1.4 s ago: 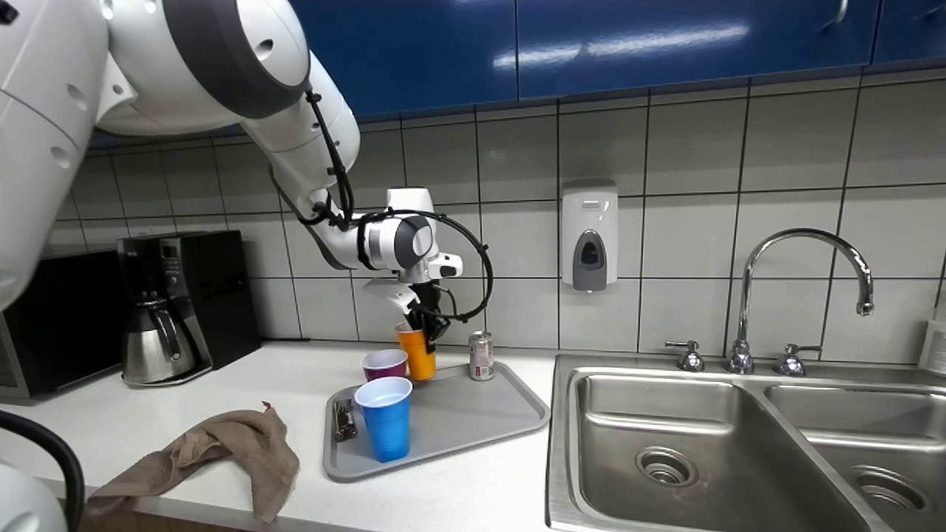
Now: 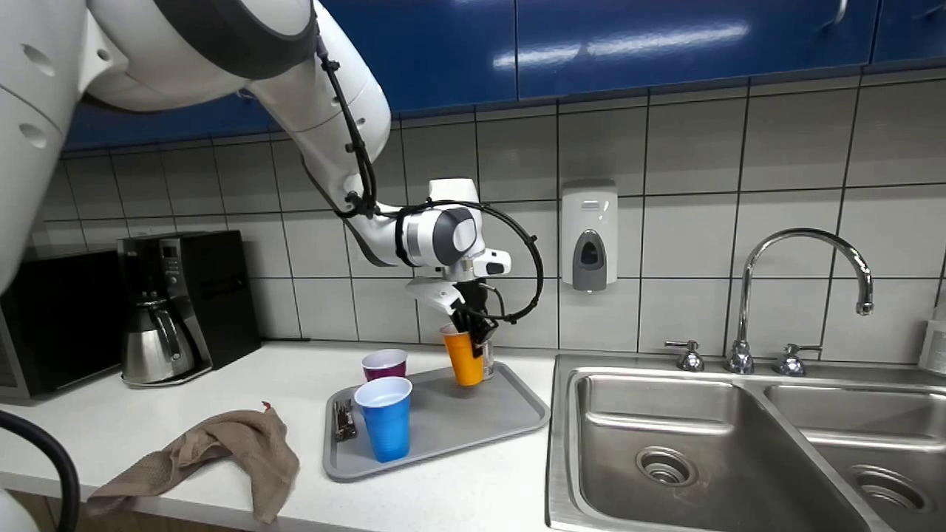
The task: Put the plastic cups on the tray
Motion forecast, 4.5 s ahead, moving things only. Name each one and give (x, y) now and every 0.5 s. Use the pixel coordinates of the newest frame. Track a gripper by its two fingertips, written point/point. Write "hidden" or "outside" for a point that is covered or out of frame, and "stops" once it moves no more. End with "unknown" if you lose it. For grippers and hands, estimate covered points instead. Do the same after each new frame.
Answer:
orange plastic cup: (466, 355) (471, 364) (461, 372) (453, 374) stops
gripper: (478, 356)/(477, 356) (485, 365)/(484, 364) (475, 372)/(475, 372) (466, 375)/(466, 375) (465, 379)/(460, 377) (474, 377)/(451, 366) (480, 358)/(450, 344) (477, 353)/(445, 339) (465, 355)/(429, 342) (425, 370)/(385, 358)

